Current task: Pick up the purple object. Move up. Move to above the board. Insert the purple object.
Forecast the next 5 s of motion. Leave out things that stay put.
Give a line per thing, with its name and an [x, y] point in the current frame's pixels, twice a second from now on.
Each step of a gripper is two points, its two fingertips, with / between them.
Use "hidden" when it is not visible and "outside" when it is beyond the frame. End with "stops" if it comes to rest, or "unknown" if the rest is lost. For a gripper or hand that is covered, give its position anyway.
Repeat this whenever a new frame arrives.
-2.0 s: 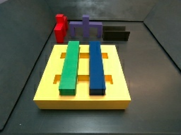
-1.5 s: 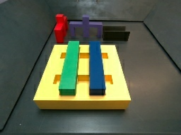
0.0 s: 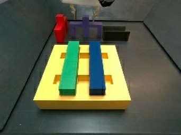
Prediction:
purple three-pronged block: [86, 26] [86, 26] [86, 26] [86, 26] [84, 26] [83, 25] [82, 24] [82, 18] [81, 6] hidden hidden
robot gripper: [75, 20]/[93, 22] [75, 22]/[93, 23] [74, 21]/[93, 23] [74, 22]/[93, 23] [80, 21]/[88, 22] [79, 20]/[87, 21] [78, 19]/[87, 20] [78, 19]/[86, 19] outside outside outside

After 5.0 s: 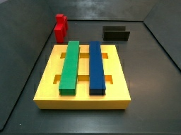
purple three-pronged block: hidden hidden hidden [86, 17] [83, 45] [82, 50] [82, 54] [83, 55] [88, 55] [85, 55] [82, 59]
robot gripper: outside outside outside [76, 7]/[95, 8] [73, 37]/[92, 38] [73, 43]/[92, 44] [73, 47]/[91, 48] [74, 48]/[93, 49] [79, 48]/[97, 49] [77, 49]/[95, 50] [73, 53]/[91, 54]

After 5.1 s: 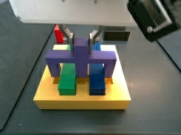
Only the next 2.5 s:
purple three-pronged block: [81, 59] [82, 62] [84, 65] [82, 66] [83, 68] [83, 69]
robot gripper: [72, 54]/[90, 54] [74, 57]/[92, 57] [75, 59]/[93, 60] [74, 61]/[91, 61] [74, 64]/[92, 64] [74, 66]/[91, 67]

